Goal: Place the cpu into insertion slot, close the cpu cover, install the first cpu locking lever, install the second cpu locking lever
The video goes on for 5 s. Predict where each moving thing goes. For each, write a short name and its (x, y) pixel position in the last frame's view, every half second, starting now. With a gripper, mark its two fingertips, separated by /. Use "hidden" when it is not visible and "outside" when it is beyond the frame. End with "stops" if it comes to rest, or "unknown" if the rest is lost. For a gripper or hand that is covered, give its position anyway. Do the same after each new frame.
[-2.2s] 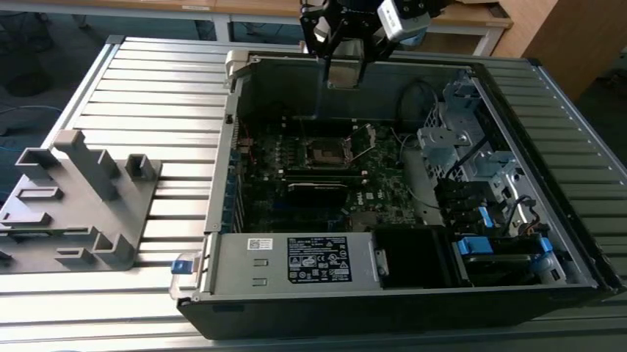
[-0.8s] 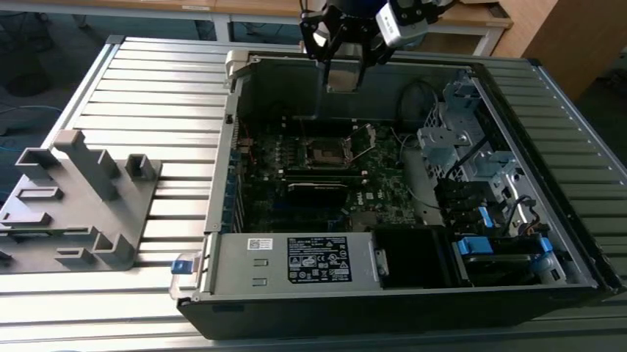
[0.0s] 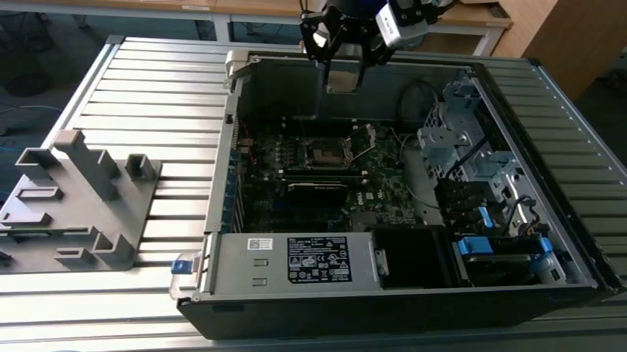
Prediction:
square silver CPU: (342, 82) (342, 82) (341, 83) (341, 83) (341, 84) (341, 84) (340, 86) (340, 88) (339, 90) stops
gripper: (355, 85)/(326, 83) (355, 85)/(326, 83) (355, 85)/(326, 83) (355, 86)/(326, 84) (355, 87)/(326, 85) (355, 87)/(326, 85) (354, 88)/(326, 86) (354, 91)/(325, 89) (352, 95)/(324, 93) stops

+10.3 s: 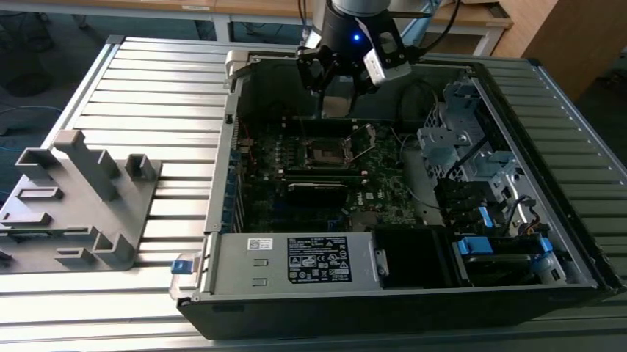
square silver CPU: (335, 107) (335, 110) (334, 113) (334, 116) (333, 119) (333, 122) stops
gripper: (348, 110)/(321, 108) (347, 114)/(320, 112) (346, 118)/(320, 117) (346, 122)/(320, 120) (345, 123)/(319, 122) (345, 125)/(319, 123) (345, 127)/(319, 125) stops

